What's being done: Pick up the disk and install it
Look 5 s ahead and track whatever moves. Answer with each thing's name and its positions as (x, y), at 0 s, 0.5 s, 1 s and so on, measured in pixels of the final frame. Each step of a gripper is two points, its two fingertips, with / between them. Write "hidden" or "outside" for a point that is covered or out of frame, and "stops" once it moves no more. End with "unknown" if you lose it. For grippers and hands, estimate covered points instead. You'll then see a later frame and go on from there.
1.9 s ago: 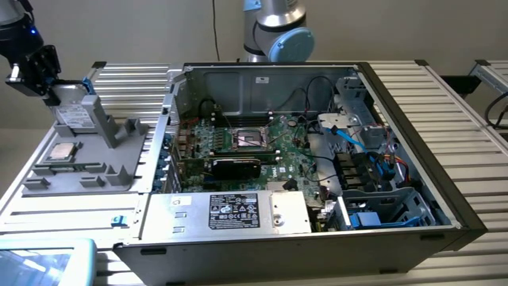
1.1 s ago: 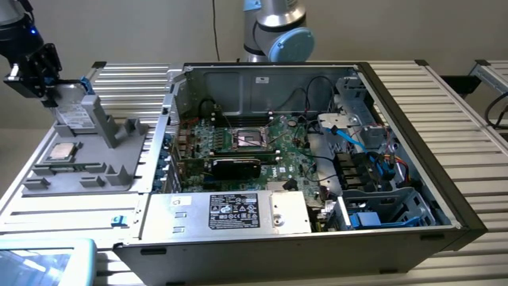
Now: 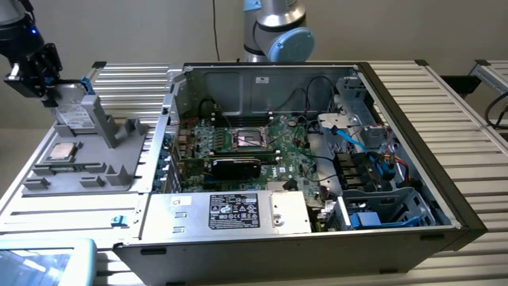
hard disk in blue caddy: (78, 110) (78, 110) (78, 110) (78, 110) (78, 110) (78, 110) (77, 109) (76, 107) (73, 101) (70, 95) (66, 87)
gripper: (64, 98)/(56, 110) (65, 98)/(56, 110) (65, 99)/(57, 111) (65, 99)/(57, 111) (65, 100)/(57, 111) (64, 102)/(59, 110) (64, 102)/(59, 110) (63, 100)/(57, 108) (60, 95)/(54, 103) (56, 88)/(50, 96) (51, 79)/(45, 87)

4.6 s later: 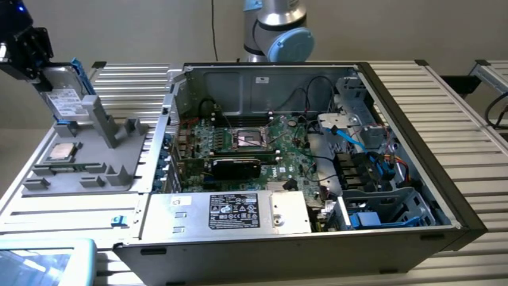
hard disk in blue caddy: (70, 94) (65, 85) (61, 75) (58, 67) (58, 60) (62, 55) (67, 51) (72, 46) (79, 39) (87, 33) (97, 28)
gripper: (55, 86)/(49, 94) (50, 77)/(43, 85) (44, 68)/(37, 76) (40, 60)/(33, 67) (41, 53)/(34, 61) (45, 47)/(38, 55) (49, 44)/(42, 51) (56, 39)/(49, 46) (60, 31)/(54, 38) (68, 25)/(62, 32) (78, 20)/(72, 27)

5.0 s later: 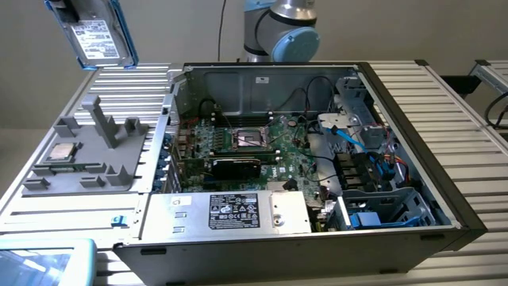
hard disk in blue caddy: (97, 28) (107, 24) (115, 21) (120, 21) (129, 20) (139, 19) (145, 21) (153, 23) (165, 24) (177, 26) (188, 27)
gripper: (78, 20)/(72, 27) (89, 15)/(83, 22) (97, 12)/(91, 19) (101, 12)/(96, 19) (110, 10)/(105, 17) (119, 8)/(115, 15) (124, 10)/(119, 17) (132, 11)/(128, 19) (145, 12)/(141, 19) (156, 13)/(153, 21) (168, 15)/(165, 22)

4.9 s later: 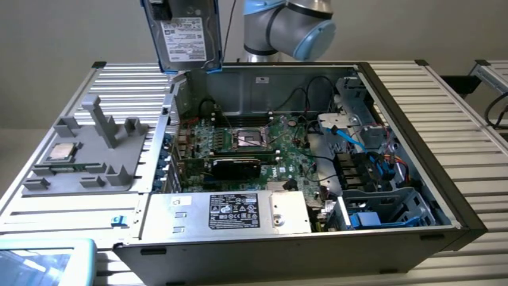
hard disk in blue caddy: (186, 27) (197, 28) (209, 30) (222, 32) (235, 33) (240, 34) (241, 34) (254, 34) (268, 34) (281, 34) (291, 33)
gripper: (166, 14)/(163, 22) (177, 15)/(175, 23) (189, 17)/(188, 24) (202, 17)/(201, 26) (215, 19)/(214, 27) (222, 19)/(222, 28) (222, 19)/(222, 28) (233, 19)/(233, 27) (248, 18)/(249, 26) (261, 18)/(263, 26) (275, 18)/(277, 26)

